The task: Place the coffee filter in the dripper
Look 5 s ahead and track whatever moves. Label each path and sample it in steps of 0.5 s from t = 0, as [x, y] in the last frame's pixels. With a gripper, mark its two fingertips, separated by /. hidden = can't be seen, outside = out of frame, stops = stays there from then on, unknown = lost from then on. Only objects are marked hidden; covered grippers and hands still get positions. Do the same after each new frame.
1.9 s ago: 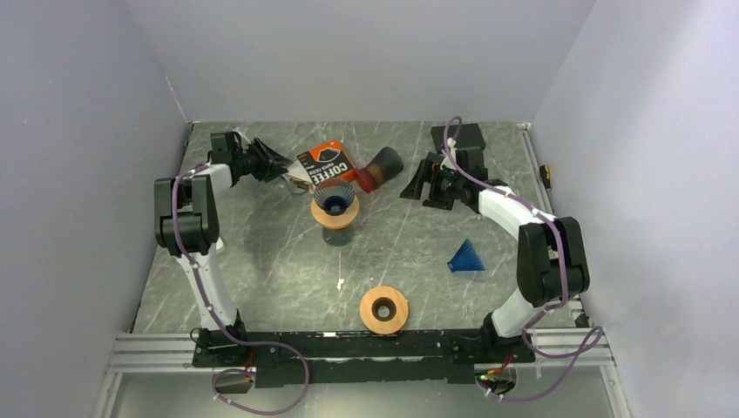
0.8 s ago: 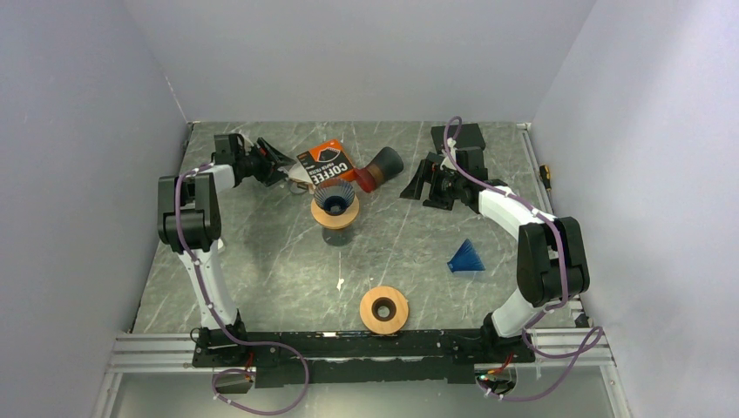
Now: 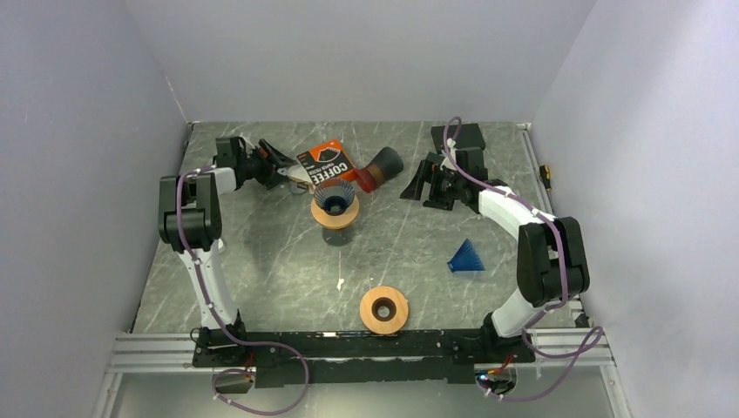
white paper coffee filter: [300, 173] [300, 173] [300, 173] [300, 173] [300, 173] [300, 173] [300, 173] [300, 173] [297, 174] [285, 174] [273, 149]
robot's left gripper: [288, 177]/[297, 163] [292, 174]/[295, 167] [292, 179]/[294, 176] [291, 176]/[291, 176] [285, 182]/[285, 182] [283, 178]/[288, 168] [288, 174]/[290, 171] [288, 173]/[288, 173] [282, 174]/[282, 174] [271, 168]/[271, 168] [256, 134]/[256, 134]

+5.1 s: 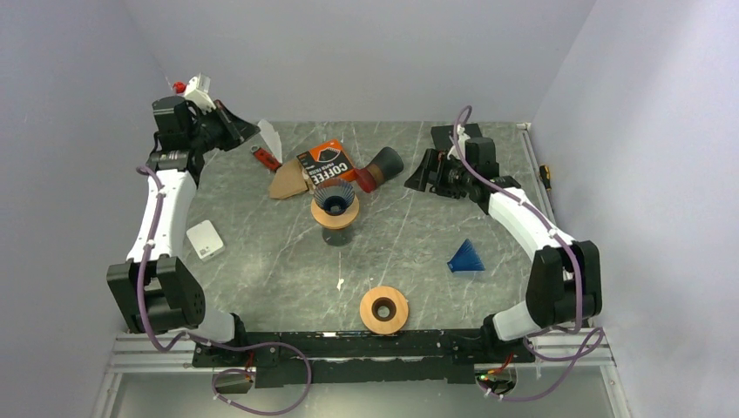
white paper coffee filter: [270, 140] [317, 127] [365, 134] [378, 162] [386, 177] [387, 179] [387, 179] [388, 179] [386, 175] [383, 164] [375, 154]
robot's left gripper: [259, 128]/[259, 128] [315, 121]/[315, 121] [345, 128]/[345, 128] [359, 149]/[359, 149] [366, 158]/[366, 158] [367, 158]/[367, 158] [367, 159]/[367, 159] [367, 159]/[367, 159] [368, 156]/[368, 156] [358, 127]/[366, 168] [298, 128]/[330, 147]
robot's right gripper: [406, 183]/[431, 189] [409, 167]/[434, 171] [416, 148]/[442, 147] [408, 156]/[429, 144] [391, 170]/[407, 156] [390, 176]/[406, 161] [396, 173]/[414, 157] [390, 177]/[408, 162] [390, 175]/[397, 169] [392, 169]/[392, 169] [382, 149]/[382, 149]

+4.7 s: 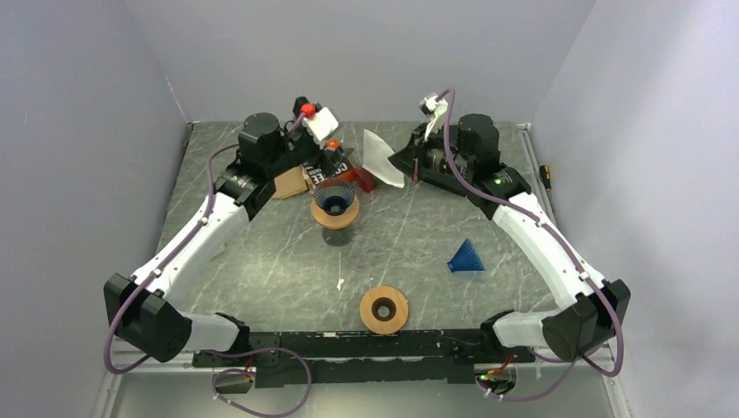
white paper coffee filter: [381, 159] [370, 149] [349, 168] [344, 183] [337, 189] stops
robot's left gripper: [329, 117]/[352, 148] [284, 160]/[319, 169] [278, 178]/[311, 171] [293, 177]/[321, 167] [302, 178]/[328, 168] [306, 185]/[332, 176] [303, 190]/[327, 182] [296, 191]/[320, 185] [300, 194]/[327, 189] [302, 198]/[329, 193] [299, 205]/[326, 200]
robot's right gripper: [387, 159]/[387, 159] [375, 148]/[375, 148] [353, 166]/[353, 166] [347, 181]/[347, 181] [338, 186]/[348, 182] [331, 186]/[348, 179] [334, 184]/[351, 177] [342, 196]/[358, 188] [338, 197]/[358, 187] [334, 197]/[357, 187] [340, 205]/[361, 195]

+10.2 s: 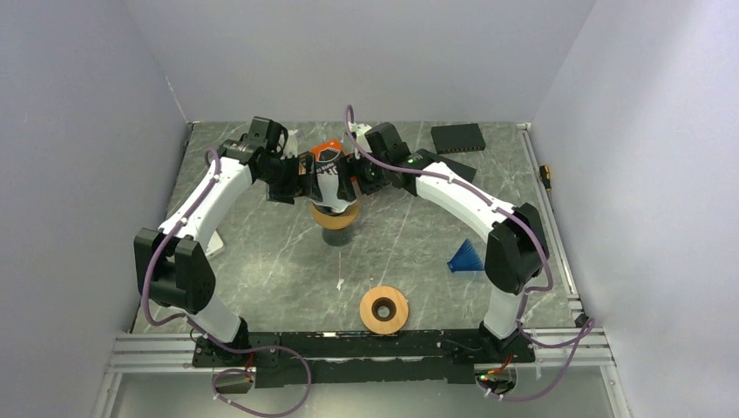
robot's left gripper: [294, 202]/[321, 198] [297, 200]/[323, 197] [294, 200]/[322, 197] [292, 197]/[321, 194] [295, 187]/[324, 184] [297, 175]/[321, 169] [271, 176]/[295, 165] [261, 190]/[287, 177] [261, 195]/[287, 182] stops
robot's right gripper: [339, 195]/[361, 186] [340, 198]/[362, 189] [339, 196]/[362, 186] [341, 185]/[364, 174] [346, 183]/[368, 177] [356, 175]/[376, 171] [377, 169]/[404, 168] [368, 187]/[398, 180] [364, 184]/[392, 177] [378, 181]/[400, 177] [384, 177]/[399, 174]

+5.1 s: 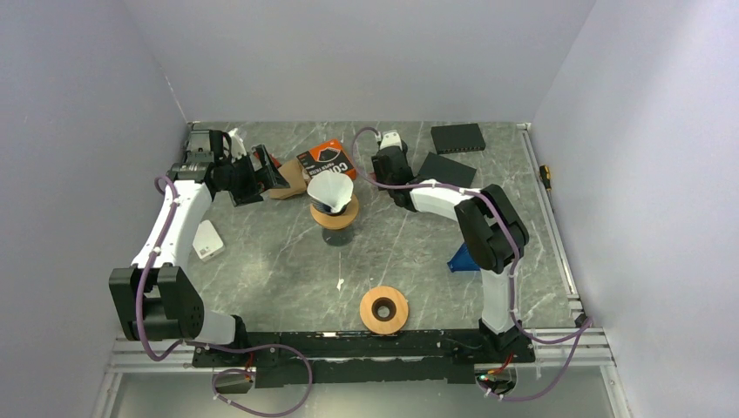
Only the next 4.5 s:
dark carafe with red rim: [390, 169] [389, 168] [384, 167] [394, 178] [406, 191] [413, 195] stops
robot's right gripper: [385, 176]/[398, 173] [393, 170]/[394, 170] [393, 164]/[394, 163] [403, 172]/[404, 172] [420, 177]/[421, 177] [419, 164]/[442, 164] [401, 208]/[431, 205] [395, 282]/[424, 274] [385, 303]/[410, 294] [383, 301]/[401, 293]

